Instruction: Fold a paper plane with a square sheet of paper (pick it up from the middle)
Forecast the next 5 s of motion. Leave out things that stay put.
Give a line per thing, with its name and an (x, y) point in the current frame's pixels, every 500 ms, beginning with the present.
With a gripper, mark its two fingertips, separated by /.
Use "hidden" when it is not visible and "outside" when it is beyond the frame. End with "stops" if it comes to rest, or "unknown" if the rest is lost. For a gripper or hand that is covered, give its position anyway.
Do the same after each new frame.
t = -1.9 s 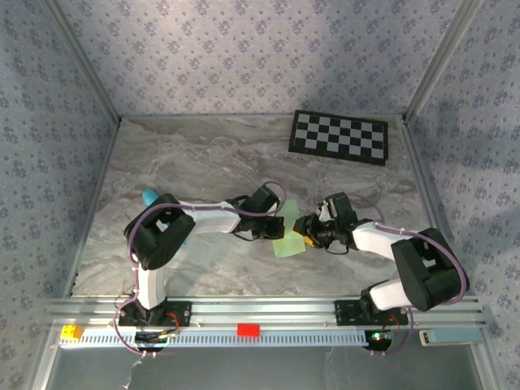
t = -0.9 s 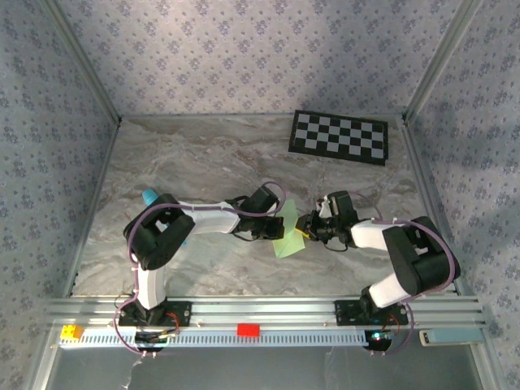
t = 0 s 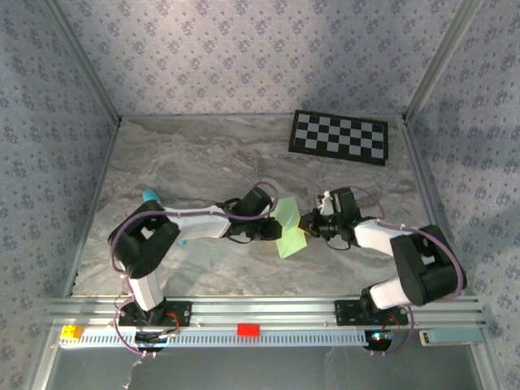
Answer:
light green paper sheet: (288, 227) (310, 206) (305, 217) (270, 229) stops
robot's left gripper: (275, 234)/(279, 234) (245, 217)/(253, 216) (206, 218)/(214, 215) (197, 221)/(205, 218) (227, 231)/(235, 229) (246, 234)/(254, 231) (251, 237)/(259, 233) (253, 238)/(260, 235) (254, 237)/(260, 235) (254, 236)/(260, 233) (254, 233)/(260, 230)
robot's right gripper: (297, 225)/(297, 225) (314, 206)/(314, 206) (305, 217)/(305, 217) (253, 234)/(261, 231) (276, 231)/(277, 232) (278, 235)/(278, 235) stops

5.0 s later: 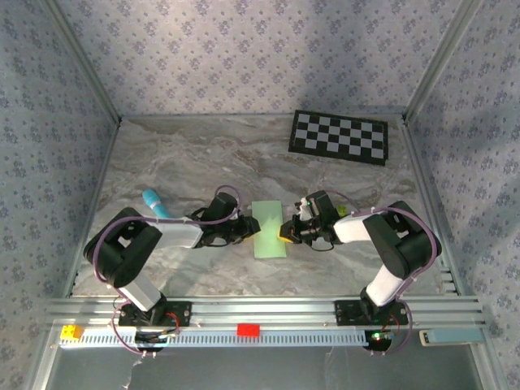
robot's left gripper: (254, 233)/(259, 230) (256, 233)/(260, 230) (258, 232)/(258, 232) (257, 231)/(257, 231) (258, 229)/(258, 229) (258, 229)/(258, 229) (258, 229)/(258, 229) (246, 227)/(255, 220) (255, 207)/(259, 204) (263, 219)/(264, 218) (264, 222)/(265, 222)
robot's right gripper: (279, 235)/(279, 235) (279, 235)/(279, 236) (282, 233)/(286, 235) (271, 243)/(282, 235) (260, 258)/(271, 243) (259, 254)/(268, 243) (263, 247)/(264, 246) (264, 243)/(264, 243) (262, 253)/(262, 253) (262, 251)/(262, 251) (267, 248)/(267, 248)

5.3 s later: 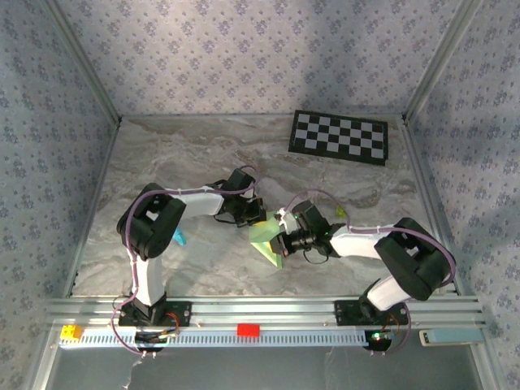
robot's left gripper: (265, 221)/(265, 221) (265, 221)/(265, 221) (265, 221)/(265, 221) (265, 221)/(265, 221) (265, 221)/(265, 221) (265, 221)/(265, 221) (263, 221)/(265, 220) (255, 219)/(258, 218) (261, 239)/(261, 239) (264, 242)/(264, 242) (263, 245)/(263, 245)

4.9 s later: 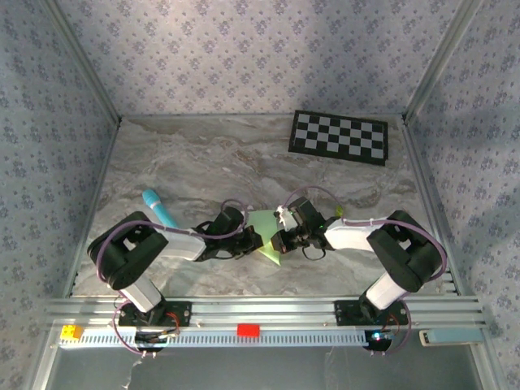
robot's right gripper: (272, 244)/(272, 244) (271, 242)/(276, 241) (270, 248)/(271, 247) (264, 256)/(265, 256) (268, 260)/(269, 260) (272, 262)/(273, 262) (280, 266)/(281, 266) (270, 254)/(272, 254) stops

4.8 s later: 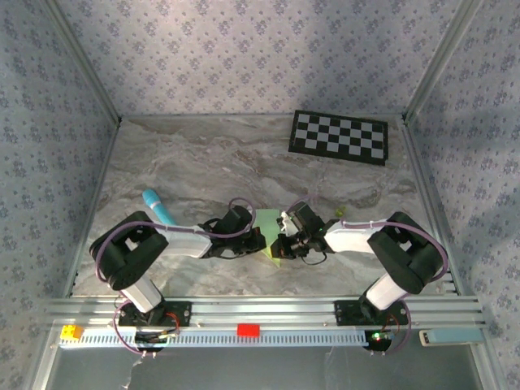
robot's left gripper: (265, 245)/(265, 245) (256, 237)/(256, 237) (244, 233)/(245, 233) (254, 239)/(255, 238) (257, 236)/(258, 236) (256, 237)/(256, 237) (257, 236)/(257, 236) (258, 236)/(258, 236) (258, 236)/(258, 236) (255, 242)/(257, 241) (241, 231)/(249, 228)
robot's right gripper: (272, 255)/(272, 255) (271, 254)/(271, 254) (271, 254)/(272, 254) (273, 253)/(273, 253) (273, 253)/(273, 253) (271, 250)/(271, 250) (263, 251)/(264, 251) (271, 257)/(273, 257) (281, 258)/(284, 258) (286, 245)/(294, 245) (276, 242)/(284, 243)

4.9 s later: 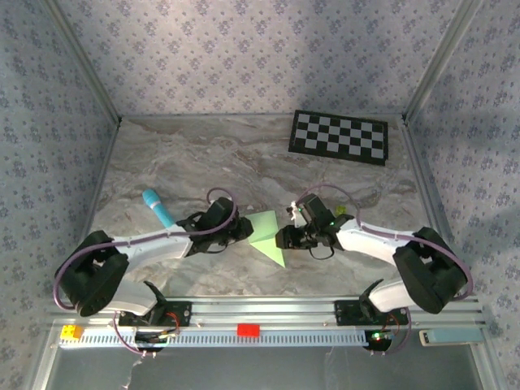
robot's left gripper: (243, 232)/(250, 229) (241, 230)/(248, 226) (241, 228)/(250, 221) (247, 230)/(255, 223) (255, 225)/(257, 222) (255, 219)/(255, 219) (253, 218)/(253, 218) stops
robot's right gripper: (277, 243)/(286, 243) (275, 241)/(276, 241) (277, 237)/(277, 237) (279, 237)/(279, 237) (280, 236)/(281, 237) (287, 233)/(296, 233) (275, 252)/(284, 243) (272, 247)/(280, 238) (274, 246)/(280, 239) (274, 244)/(277, 241) (275, 244)/(275, 244)

